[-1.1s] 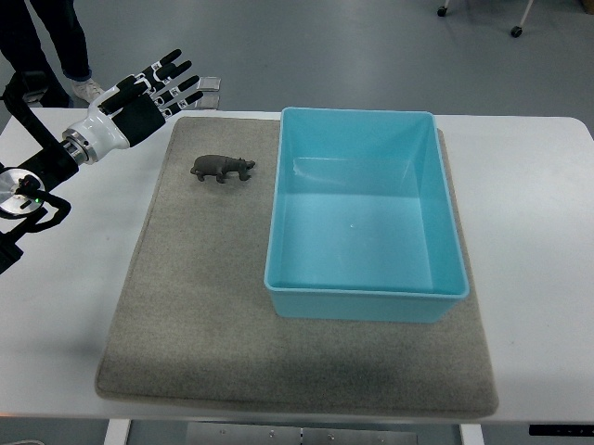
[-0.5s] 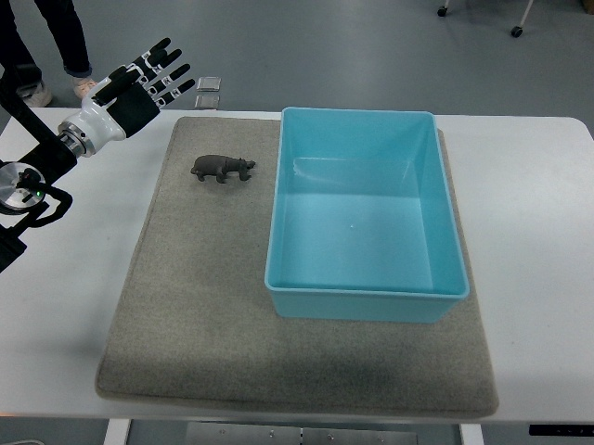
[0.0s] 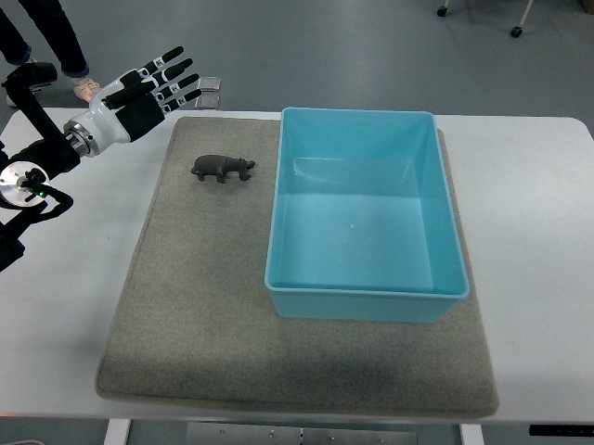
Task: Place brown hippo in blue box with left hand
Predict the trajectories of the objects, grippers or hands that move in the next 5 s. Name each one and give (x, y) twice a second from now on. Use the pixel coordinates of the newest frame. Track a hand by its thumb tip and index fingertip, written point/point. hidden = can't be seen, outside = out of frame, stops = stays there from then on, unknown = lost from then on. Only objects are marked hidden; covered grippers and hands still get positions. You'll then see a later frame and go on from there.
brown toy hippo: (222, 168) (222, 168) (222, 168) (222, 168) (222, 168) (222, 168) (224, 170) (220, 163) (213, 151) (228, 127) (304, 144)
black and white robot hand: (152, 85)/(181, 49) (200, 102)/(200, 56) (193, 134)/(203, 76) (190, 164)/(211, 98) (203, 184)/(231, 125) (214, 184)/(236, 144) (216, 183)/(232, 161) (212, 173)/(227, 153) (205, 162)/(220, 140) (218, 139)/(237, 115) (291, 156)/(314, 134)

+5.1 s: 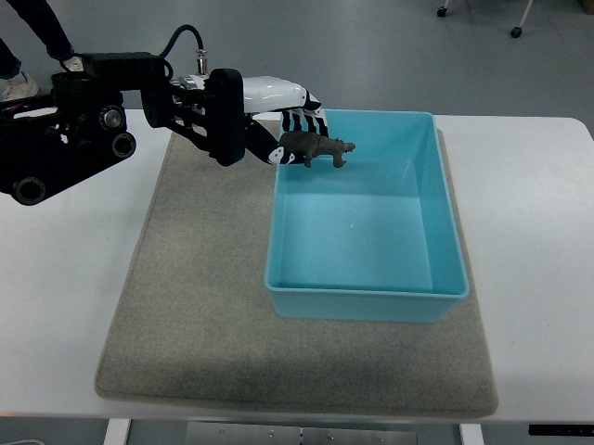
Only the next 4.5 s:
brown toy hippo: (316, 147) (340, 171) (349, 186) (349, 193) stops
black and white robot hand: (303, 159)/(326, 137) (329, 181)/(350, 161) (338, 178)/(365, 119) (291, 155)/(326, 80) (214, 127)/(253, 68) (137, 100)/(181, 56) (102, 92)/(147, 55) (94, 96)/(136, 60) (88, 97)/(128, 62) (84, 96)/(124, 61)

